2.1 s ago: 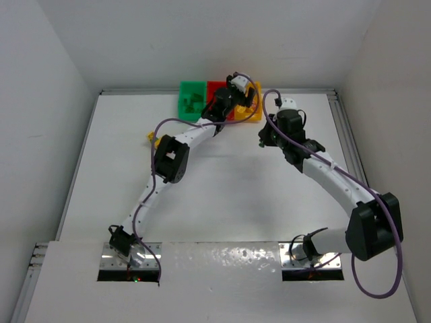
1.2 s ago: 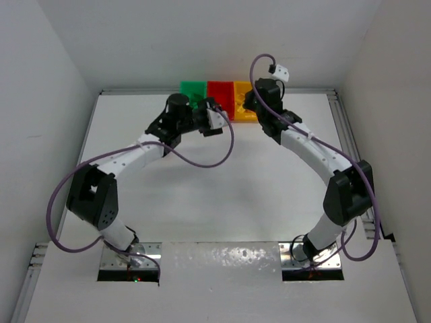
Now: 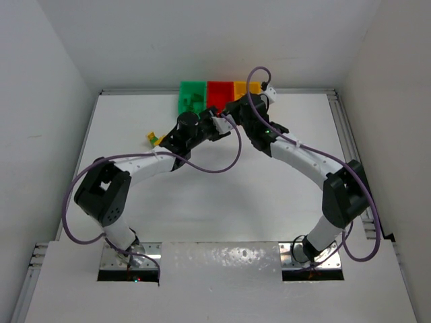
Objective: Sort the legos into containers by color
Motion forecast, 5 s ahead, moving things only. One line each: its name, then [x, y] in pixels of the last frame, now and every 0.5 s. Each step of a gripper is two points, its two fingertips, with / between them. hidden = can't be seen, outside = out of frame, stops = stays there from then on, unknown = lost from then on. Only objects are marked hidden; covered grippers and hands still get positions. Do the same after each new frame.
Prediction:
small green lego: [225, 112] hidden hidden hidden hidden [193, 105] stops
rounded red lego: hidden hidden hidden [163, 149] [163, 149] [163, 149] [163, 149] [163, 149] [163, 149] [165, 148] [178, 148]
robot's left gripper: [220, 111]/[226, 122] [222, 111]/[223, 113] [211, 111]/[212, 113] [187, 95]/[188, 96] [182, 95]/[196, 101] [173, 74]/[182, 78] [145, 118]/[153, 131] [161, 132]/[157, 147] [159, 138]/[155, 151] [159, 139]/[157, 146] [166, 143]/[166, 149]
robot's right gripper: [229, 104]/[229, 105] [229, 104]/[230, 104] [247, 101]/[257, 110] [257, 106]/[268, 115] [258, 108]/[269, 116] [242, 114]/[255, 116] [224, 126]/[236, 124] [226, 134]/[238, 132] [226, 135]/[238, 132] [227, 135]/[239, 133] [220, 140]/[231, 137]

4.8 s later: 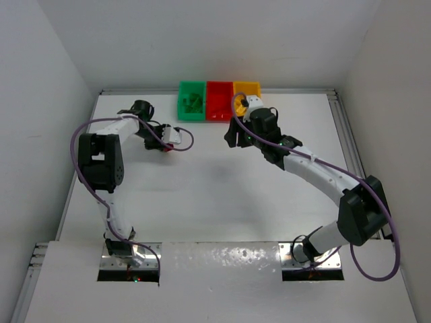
rounded red lego: [168, 147] [195, 150] [222, 155] [222, 155] [221, 154] [218, 154] hidden hidden hidden hidden hidden
long yellow lego: hidden [179, 143] [182, 143] [176, 133] [173, 135] [172, 136] [172, 135] [173, 134] [174, 133] [175, 131] [182, 138]
square green lego: hidden [175, 150] [178, 150] [173, 140] [170, 142] [169, 143] [169, 143] [171, 142] [171, 142] [173, 140] [179, 147]
robot's left gripper: [162, 141]/[161, 148] [173, 145]/[174, 150] [175, 146]/[176, 150] [167, 135]/[170, 140] [164, 138]/[167, 143] [163, 139]/[166, 143] [163, 139]/[166, 144] [164, 137]/[168, 142] [165, 137]/[168, 141] [166, 137]/[170, 141] [181, 137]/[183, 142]
robot's right gripper: [226, 135]/[238, 133] [196, 149]/[206, 145] [198, 141]/[213, 137] [226, 154]/[236, 143] [220, 162]/[228, 150] [219, 155]/[221, 150] [208, 126]/[213, 122] [211, 88]/[217, 87] [209, 94]/[220, 92] [209, 92]/[222, 87] [201, 127]/[213, 120]

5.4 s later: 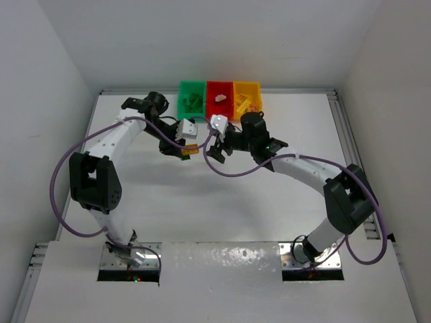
long yellow lego: [191, 149] [190, 153] [189, 154] [188, 154] [192, 154] [194, 151] [197, 149] [199, 149] [199, 148] [201, 146] [209, 124]
square green lego: [185, 156] [186, 160] [186, 160] [185, 161] [188, 160] [191, 158] [193, 156] [194, 156] [194, 156] [196, 153] [203, 128]
robot's left gripper: [183, 149]/[182, 155] [186, 153]/[184, 159] [186, 153]/[184, 159] [184, 154]/[182, 160] [186, 154]/[184, 160] [190, 152]/[188, 158] [191, 147]/[189, 154] [193, 148]/[191, 154] [194, 148]/[191, 154] [196, 141]/[188, 164] [172, 130]/[184, 151]
robot's right gripper: [205, 152]/[211, 133] [196, 166]/[197, 146] [188, 158]/[188, 140] [192, 159]/[191, 144] [194, 164]/[194, 146] [195, 158]/[198, 139] [201, 157]/[204, 139] [202, 157]/[203, 143] [203, 153]/[203, 146] [203, 151]/[205, 144] [213, 131]/[218, 128]

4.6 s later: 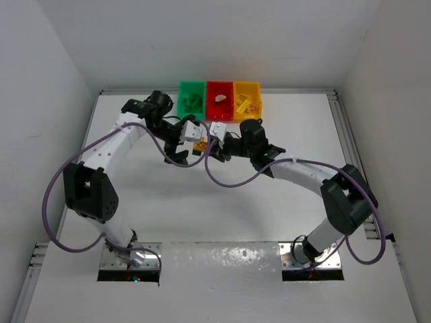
long yellow lego: [201, 145] [213, 116] [206, 115] [200, 118] [203, 117] [217, 108] [237, 91] [241, 91] [244, 101] [247, 108] [249, 109]
square green lego: [197, 152] [205, 119] [198, 116] [191, 120] [189, 123] [190, 127] [187, 130] [185, 132] [185, 134] [189, 138] [201, 150]
small yellow lego: hidden [205, 122] [196, 120] [189, 122] hidden hidden hidden hidden hidden hidden [197, 153]
robot's left gripper: [192, 141]/[188, 163] [172, 130]/[187, 149] [181, 117]/[198, 135] [189, 119]/[201, 134] [191, 122]/[196, 127] [190, 126]/[194, 131] [184, 129]/[189, 134] [180, 132]/[185, 137] [180, 132]/[185, 137] [188, 139]/[192, 145] [200, 149]/[202, 156]
robot's right gripper: [206, 150]/[208, 143] [212, 123]/[218, 122] [204, 122]/[209, 122] [198, 126]/[202, 126] [196, 127]/[201, 127] [204, 123]/[209, 123] [238, 86]/[243, 87] [244, 92]/[249, 93] [240, 90]/[253, 93] [227, 107]/[235, 101] [206, 154]/[207, 136]

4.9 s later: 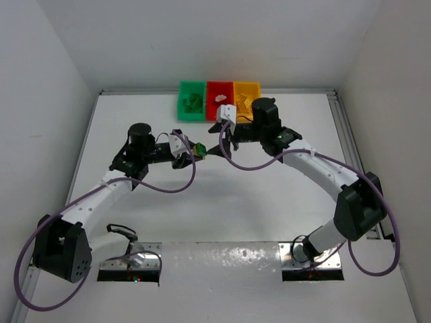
square green lego: [201, 149] [201, 153] [199, 151] [217, 132] [246, 120] hidden hidden hidden hidden hidden [196, 79]
small yellow lego: [197, 153] [196, 155] [195, 154] [196, 154] [194, 146] hidden hidden hidden [249, 102] hidden [249, 102]
robot's left gripper: [200, 148]/[201, 155] [200, 152]/[201, 159] [200, 151]/[201, 158] [196, 149]/[198, 156] [199, 138]/[201, 144] [212, 94]/[215, 99] [232, 94]/[236, 97] [245, 97]/[249, 100] [238, 91]/[252, 102] [202, 63]/[221, 70] [105, 102]/[127, 101]
robot's right gripper: [206, 150]/[208, 132] [202, 159]/[201, 144] [197, 152]/[197, 149] [212, 136]/[214, 130] [249, 124]/[254, 120] [266, 125]/[272, 124] [272, 128]/[278, 127] [273, 133]/[279, 132] [271, 133]/[277, 132] [247, 98]/[253, 97] [194, 78]/[199, 78]

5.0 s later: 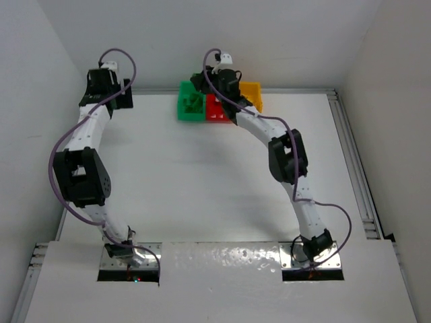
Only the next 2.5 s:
square green lego: [196, 79] [193, 100] stops
robot's left gripper: [105, 102]/[127, 101] [111, 125]/[130, 122] [114, 124]/[133, 122] [107, 124]/[127, 124] [104, 119]/[124, 120] [105, 128]/[125, 128]
robot's right gripper: [194, 78]/[199, 78] [193, 97]/[197, 98] [187, 89]/[203, 90] [264, 75]/[289, 75] [310, 139]/[333, 148] [316, 136]/[338, 148]

